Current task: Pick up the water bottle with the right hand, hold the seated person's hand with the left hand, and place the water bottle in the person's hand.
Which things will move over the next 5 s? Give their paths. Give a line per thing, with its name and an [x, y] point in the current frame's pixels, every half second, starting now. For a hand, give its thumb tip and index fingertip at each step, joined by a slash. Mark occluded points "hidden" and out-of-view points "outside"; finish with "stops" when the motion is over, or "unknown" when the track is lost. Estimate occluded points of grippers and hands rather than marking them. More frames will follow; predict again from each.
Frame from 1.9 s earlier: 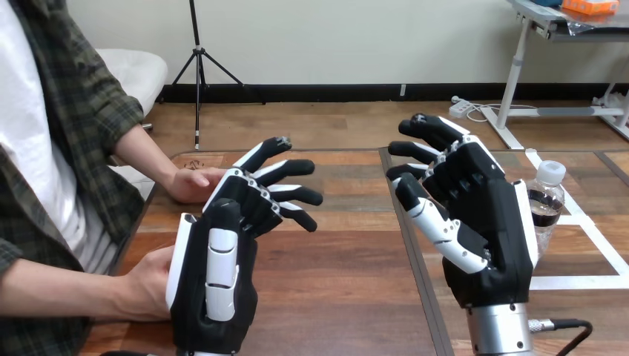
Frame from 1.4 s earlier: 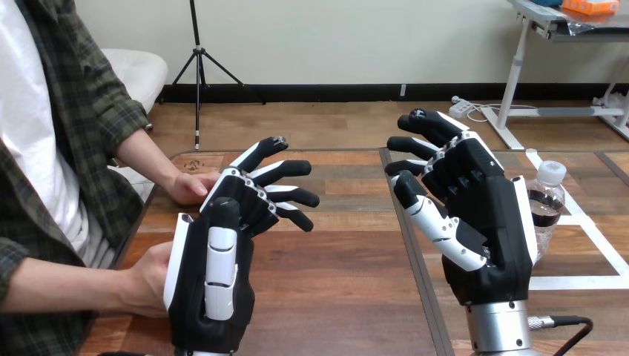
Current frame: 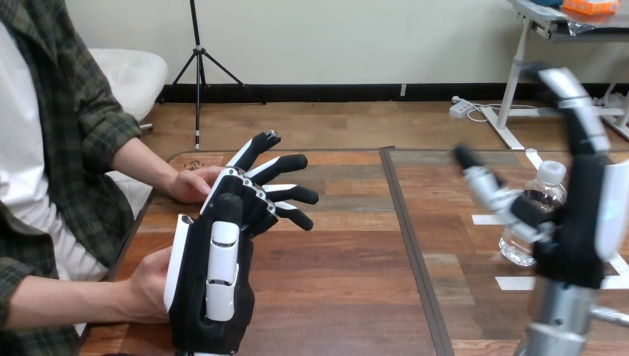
right robot hand: [459, 149]/[524, 72] [517, 128]/[598, 54] [540, 125]/[620, 62] [541, 128]/[615, 76] [530, 135]/[596, 85] [517, 142]/[578, 88] [505, 145]/[562, 88] [492, 159]/[544, 104] [488, 173]/[537, 119] [489, 177]/[536, 128] [492, 179]/[536, 137]
human hand (farther, person's left) on the right: [208, 192]/[242, 184] [211, 187]/[245, 182] [219, 162]/[256, 169] [220, 166]/[258, 170] [214, 172]/[253, 173] [209, 176]/[251, 177] [205, 179]/[251, 179] [212, 169]/[253, 175] [210, 171]/[253, 176] [208, 174]/[252, 177] [207, 177]/[251, 179]

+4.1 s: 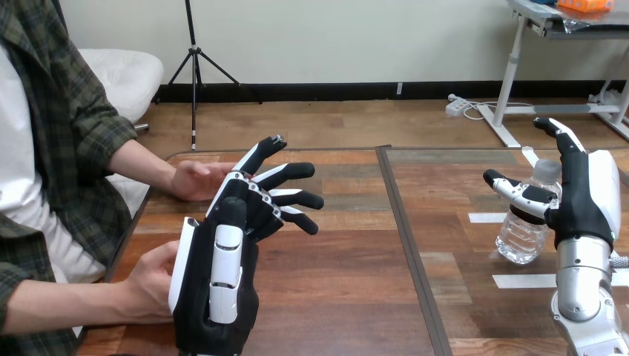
clear water bottle with black label: [529, 213] [528, 213] [528, 213] [528, 213] [519, 212] [510, 210] [504, 209] [499, 208] [495, 207] [489, 206] [471, 204]
left robot hand: [235, 201]/[283, 141] [232, 200]/[281, 141] [229, 199]/[278, 142] [226, 198]/[276, 143] [213, 196]/[263, 143] [204, 196]/[253, 144] [196, 201]/[246, 149] [193, 201]/[239, 146] [193, 202]/[237, 146] [194, 202]/[236, 146] [198, 201]/[238, 143]
right robot hand: [487, 175]/[537, 122] [490, 177]/[536, 130] [492, 180]/[536, 138] [494, 182]/[536, 147] [488, 179]/[526, 144] [480, 178]/[516, 143] [473, 179]/[509, 143] [467, 180]/[504, 142] [462, 180]/[502, 140] [455, 180]/[497, 138] [438, 184]/[483, 142]
human hand (farther, person's left) on the right: [209, 172]/[253, 176] [208, 175]/[252, 178] [207, 178]/[251, 179] [205, 181]/[250, 181] [205, 182]/[251, 185] [204, 182]/[255, 189] [204, 182]/[259, 193] stops

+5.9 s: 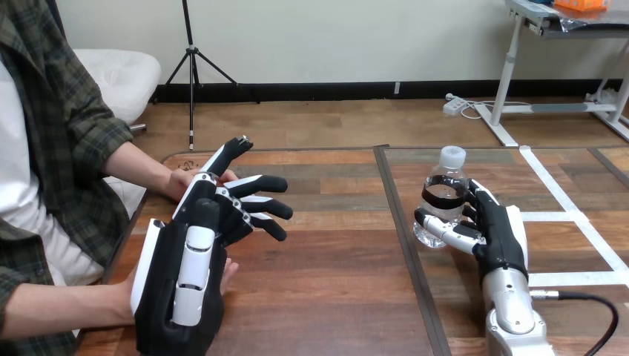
clear water bottle with black label: [442, 200] [434, 200] [426, 201] [420, 200] [415, 196] [413, 194] stops
right robot hand: [418, 213]/[468, 184] [421, 210]/[462, 187] [424, 207]/[456, 190] [426, 206]/[452, 192] [426, 206]/[451, 192] [426, 205]/[451, 191] [424, 203]/[449, 187] [415, 202]/[445, 179] [410, 203]/[460, 168] [406, 204]/[469, 163] [399, 212]/[464, 168]

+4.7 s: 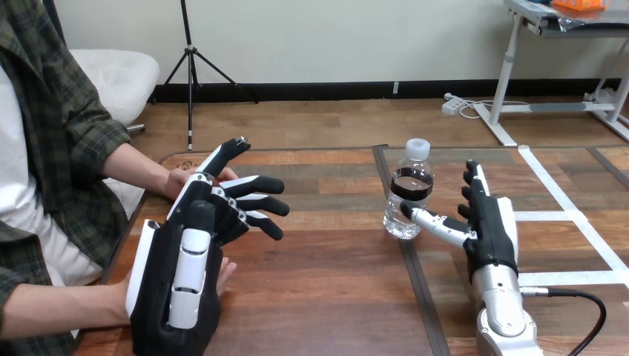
clear water bottle with black label: [409, 192] [409, 192] [409, 192] [409, 192] [409, 192] [409, 192] [409, 192] [407, 191] [400, 192] [393, 195] [386, 200]
right robot hand: [404, 206]/[470, 163] [396, 216]/[460, 171] [394, 214]/[453, 174] [385, 213]/[438, 168] [382, 211]/[435, 164] [380, 214]/[434, 168] [378, 208]/[430, 163] [374, 204]/[424, 159] [370, 204]/[413, 164] [368, 203]/[404, 169] [367, 201]/[400, 172]

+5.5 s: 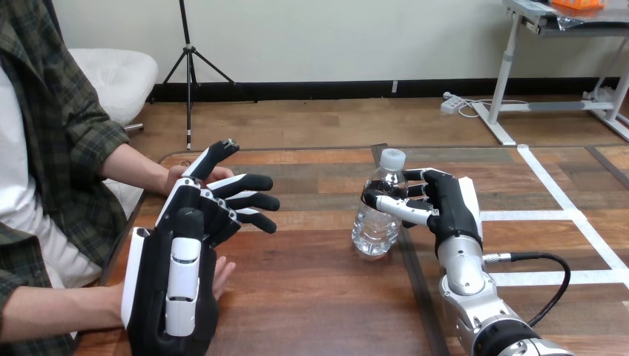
clear water bottle with black label: [380, 206] [380, 207] [380, 207] [379, 207] [380, 204] [382, 200] [381, 192] [377, 179] [374, 171] [370, 172] [366, 176]
left robot hand: [190, 211]/[235, 146] [190, 211]/[237, 148] [187, 211]/[236, 148] [187, 211]/[236, 148] [186, 211]/[236, 148] [188, 211]/[237, 149] [190, 211]/[240, 149] [190, 214]/[237, 152] [191, 218]/[218, 155] [200, 237]/[206, 167] [212, 269]/[205, 186]
right robot hand: [366, 198]/[395, 176] [366, 197]/[395, 175] [366, 197]/[395, 175] [365, 197]/[393, 174] [365, 197]/[394, 172] [366, 194]/[396, 168] [365, 186]/[397, 158] [360, 174]/[397, 144] [356, 169]/[396, 135] [353, 173]/[394, 134] [350, 178]/[390, 136]

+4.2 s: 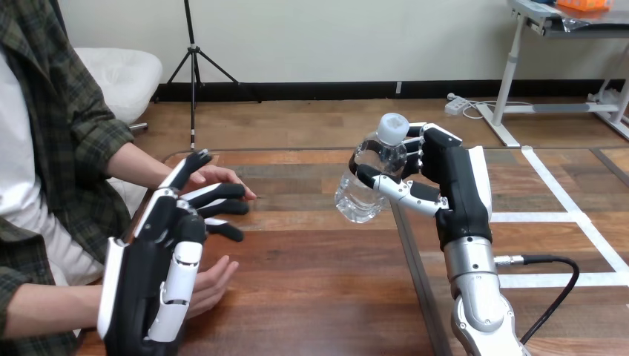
clear water bottle with black label: [372, 170] [368, 174] [364, 178] [360, 181] stops
left robot hand: [193, 218]/[207, 155] [205, 250]/[206, 175] [217, 282]/[204, 194] [223, 308]/[199, 211] [204, 314]/[182, 218] [175, 320]/[154, 228] [159, 330]/[144, 241] [147, 342]/[140, 254] [135, 353]/[136, 267] [139, 353]/[139, 268] [146, 350]/[145, 268]
right robot hand: [355, 169]/[396, 133] [352, 175]/[393, 135] [349, 180]/[389, 136] [346, 185]/[386, 138] stops
human hand (nearer, person's right) on the left: [196, 241]/[227, 258] [196, 241]/[228, 258] [196, 240]/[230, 258] [197, 241]/[231, 258] [201, 243]/[231, 258] [203, 245]/[233, 259] [204, 246]/[233, 259] [205, 246]/[234, 259] [206, 247]/[234, 259] [208, 248]/[234, 258] [211, 249]/[234, 258]

